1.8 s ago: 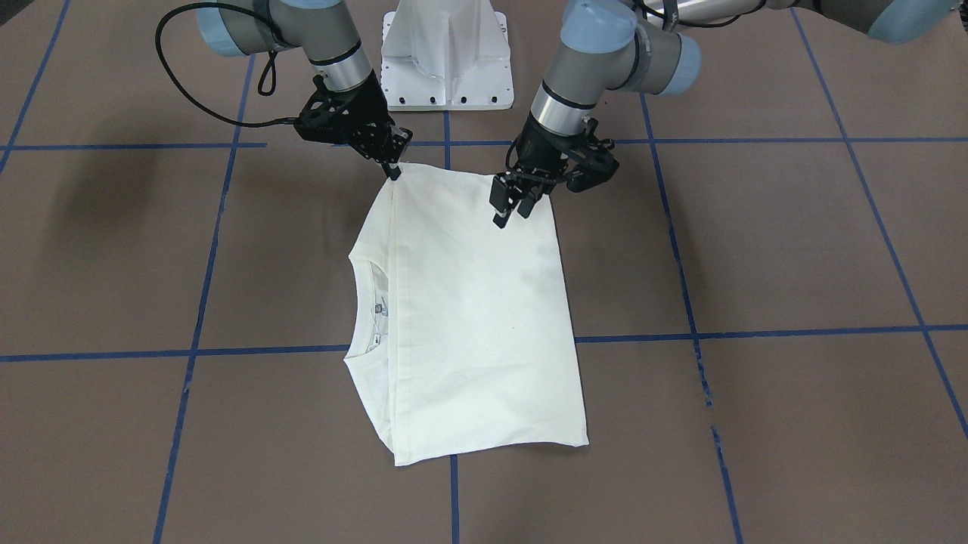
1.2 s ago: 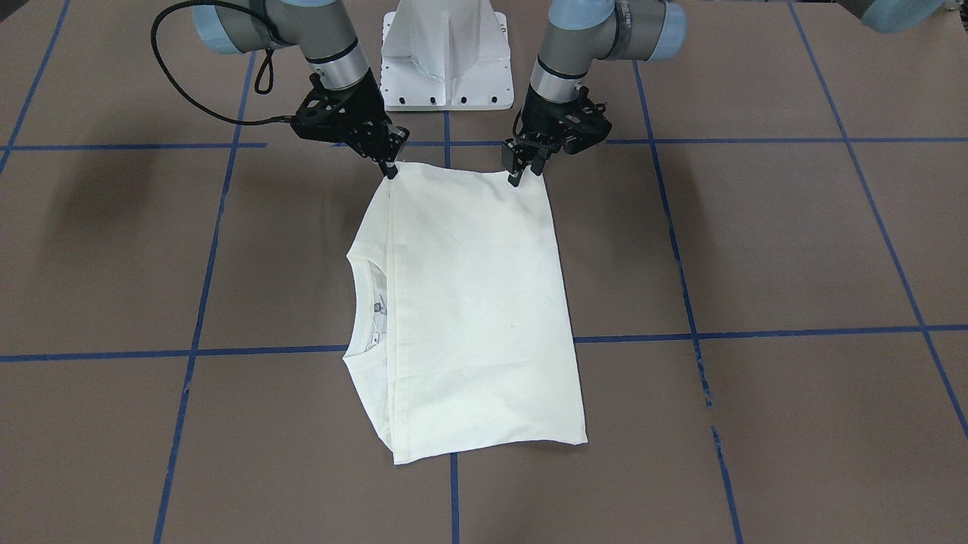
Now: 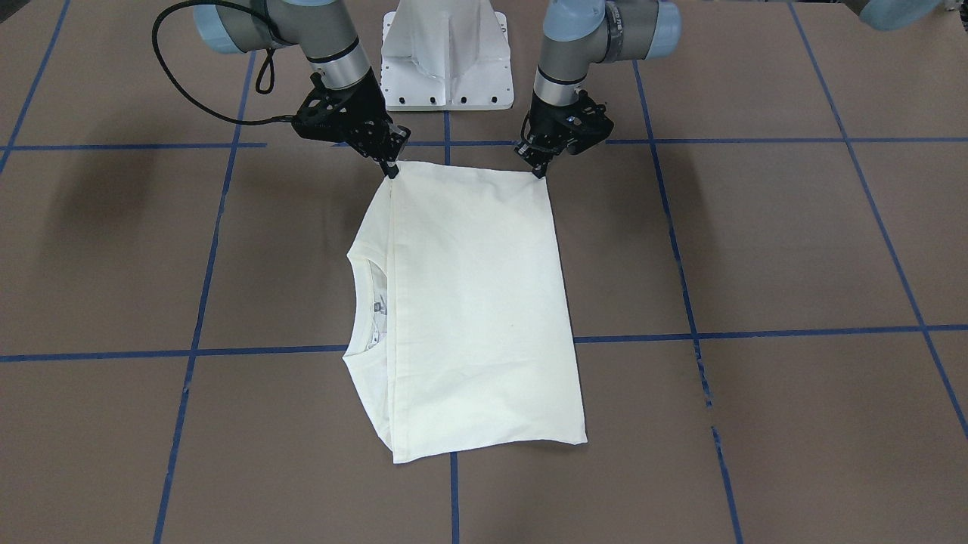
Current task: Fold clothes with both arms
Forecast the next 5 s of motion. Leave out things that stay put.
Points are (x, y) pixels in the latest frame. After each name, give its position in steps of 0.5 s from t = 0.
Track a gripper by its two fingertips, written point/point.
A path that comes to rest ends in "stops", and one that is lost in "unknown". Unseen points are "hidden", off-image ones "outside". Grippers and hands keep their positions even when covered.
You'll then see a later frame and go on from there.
white T-shirt: (467, 313) (461, 291) (454, 270) (451, 267) (451, 280) (451, 292) (451, 299) (451, 307) stops
robot's left gripper: (539, 176)/(536, 178) (533, 173)/(533, 173) (523, 144)/(523, 144) (514, 88)/(514, 88) (526, 166)/(525, 166) (537, 245)/(537, 245) (551, 307)/(551, 307) (558, 334)/(557, 334) (581, 336)/(570, 338) (572, 318)/(571, 318) (548, 302)/(548, 302)
robot's right gripper: (394, 177)/(393, 177) (393, 176)/(393, 176) (382, 161)/(381, 161) (369, 111)/(369, 111) (372, 195)/(372, 195) (375, 282)/(375, 282) (380, 318)/(380, 318) (377, 327)/(377, 326) stops

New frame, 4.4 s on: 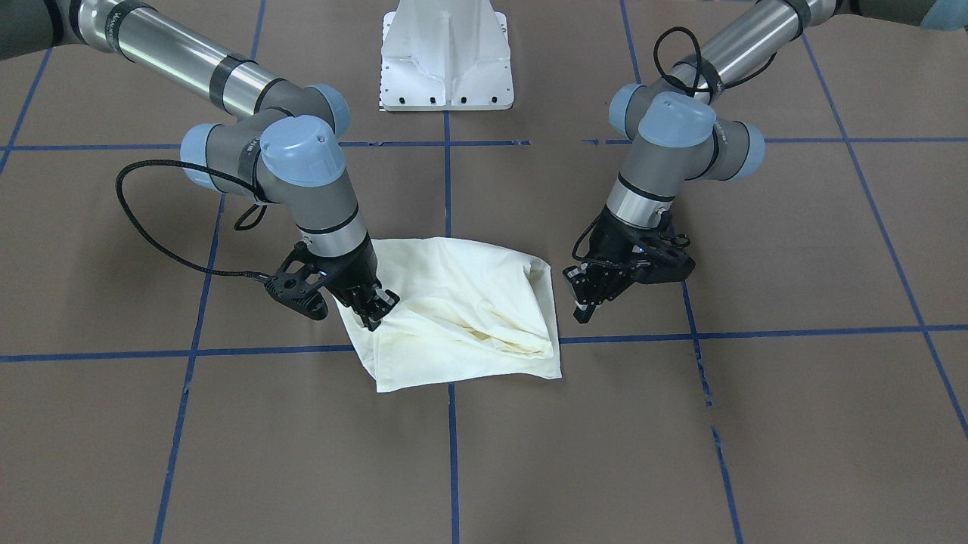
robot's left gripper: (579, 322)/(579, 322) (552, 307)/(551, 307) (540, 283)/(540, 283) (531, 258)/(531, 257) (540, 232)/(540, 232) (525, 218)/(525, 218) (509, 246)/(509, 246) (525, 261)/(524, 261) (535, 262)/(535, 262) (543, 261)/(543, 261) (609, 268)/(609, 268)
robot's right gripper: (374, 327)/(373, 327) (375, 327)/(374, 327) (376, 326)/(376, 326) (375, 327)/(375, 327) (372, 329)/(372, 329) (368, 333)/(367, 333) (382, 339)/(345, 324) (387, 335)/(339, 317) (387, 333)/(339, 315) (386, 334)/(338, 316) (330, 335)/(281, 318)

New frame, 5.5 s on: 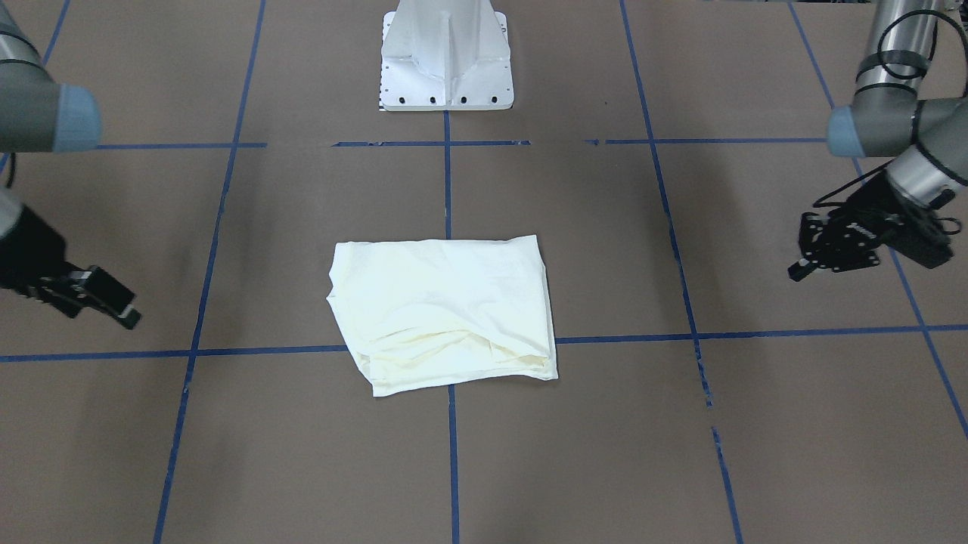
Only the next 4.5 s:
robot's left gripper: (787, 279)/(787, 278) outside outside outside outside outside outside outside/(951, 142) outside/(930, 149) outside/(929, 142)
robot's right gripper: (139, 324)/(85, 314) outside outside outside outside outside outside outside outside outside

